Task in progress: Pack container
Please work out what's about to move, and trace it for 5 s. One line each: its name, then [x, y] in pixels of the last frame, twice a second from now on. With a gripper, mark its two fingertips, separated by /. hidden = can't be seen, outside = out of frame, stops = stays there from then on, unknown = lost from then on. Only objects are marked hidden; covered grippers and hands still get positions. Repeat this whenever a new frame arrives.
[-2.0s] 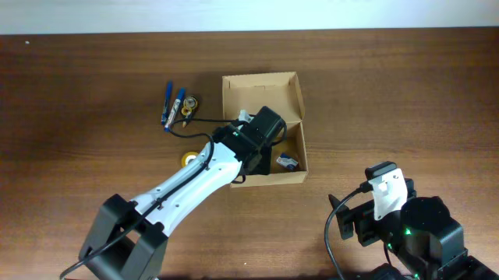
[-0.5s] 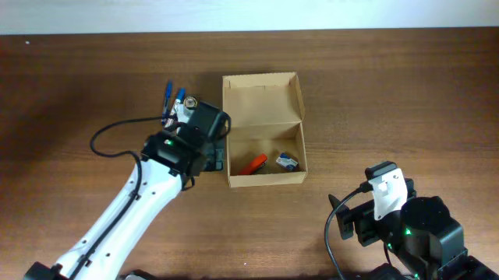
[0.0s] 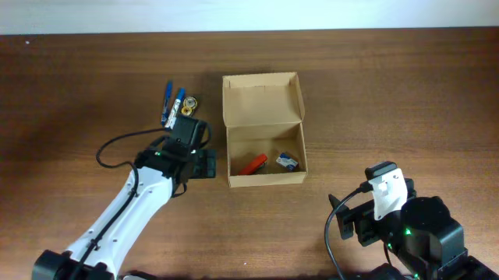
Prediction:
robot's left gripper: [172, 164]/[207, 163] [171, 163]/[206, 160] [179, 166]/[211, 164] [178, 169]/[206, 168] [180, 165]/[204, 164] [183, 167]/[200, 166] [196, 116]/[215, 117] [267, 116]/[285, 123] [280, 138]/[297, 145] [279, 133]/[302, 143] [271, 127]/[295, 137]

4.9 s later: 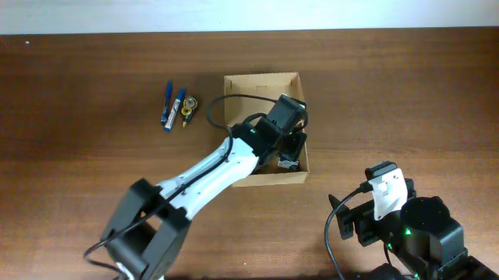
robot's left gripper: [276, 133]/[299, 143] [206, 87]/[240, 92] [185, 96]/[214, 99] [181, 101]/[207, 103] [185, 107]/[209, 109] [179, 105]/[203, 107] [182, 110]/[205, 111] [183, 107]/[206, 108] [186, 108]/[203, 109] [189, 108]/[200, 109] [187, 106]/[199, 106]

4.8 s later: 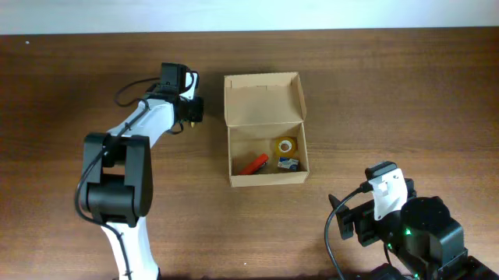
yellow and black correction tape dispenser: [193, 110] hidden hidden hidden hidden hidden hidden [257, 151] stops
robot's left gripper: [189, 110]/[200, 110] [183, 92]/[196, 93] [246, 117]/[257, 127] [263, 146]/[269, 158] [269, 143]/[272, 156] [260, 137]/[263, 149] [260, 134]/[264, 154] [253, 103]/[264, 125] [161, 80]/[184, 91] [171, 98]/[190, 105] [172, 105]/[191, 110]

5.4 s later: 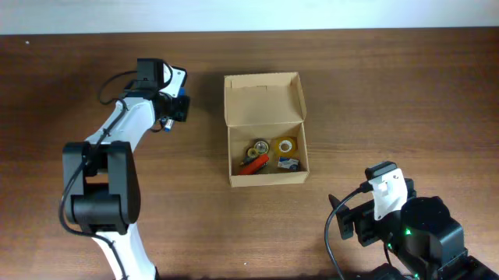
blue and white marker: [175, 110] [178, 110] [182, 111] [183, 112] [191, 109] [222, 74] [241, 105] [255, 134] [262, 152] stops
robot's left gripper: [170, 104]/[188, 109] [176, 109]/[191, 113] [178, 111]/[191, 114] [183, 114]/[185, 114] [188, 112]/[190, 113] [222, 81]/[224, 83] [257, 134]/[258, 136] [261, 147]/[261, 149] [263, 145]/[265, 157] [258, 98]/[264, 113] [155, 70]/[170, 77]

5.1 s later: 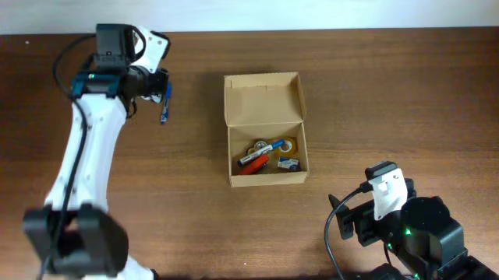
blue pen: [166, 103] [166, 103] [166, 103] [166, 103] [166, 103] [168, 102] [187, 75] hidden hidden [258, 145] [258, 142]
robot's left gripper: [151, 77]/[165, 82] [164, 96]/[176, 99] [164, 99]/[176, 101] [161, 98]/[173, 100] [163, 102]/[175, 104] [170, 103]/[171, 103] [174, 84]/[175, 84] [243, 93]/[243, 94] [258, 135]/[258, 136] [264, 148]/[264, 148] [265, 137]/[268, 150]

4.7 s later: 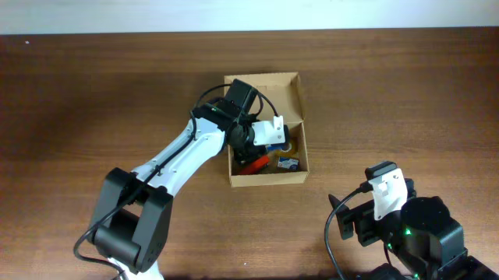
robot's left gripper: [264, 141]/[265, 154] [267, 131]/[269, 136] [254, 120]/[254, 120] [212, 100]/[212, 100] [214, 96]/[214, 96] [201, 88]/[201, 88] [210, 97]/[210, 97] [227, 99]/[227, 99] [238, 84]/[238, 84] [245, 66]/[245, 66] [251, 72]/[251, 72]
robot's right gripper: [331, 197]/[374, 178] [331, 197]/[374, 178] [331, 197]/[374, 178] [331, 197]/[374, 178] [336, 169]/[359, 160] [342, 116]/[342, 116] [325, 114]/[325, 114] [303, 108]/[303, 108] [294, 105]/[294, 105] [302, 85]/[302, 85] [301, 90]/[301, 90]

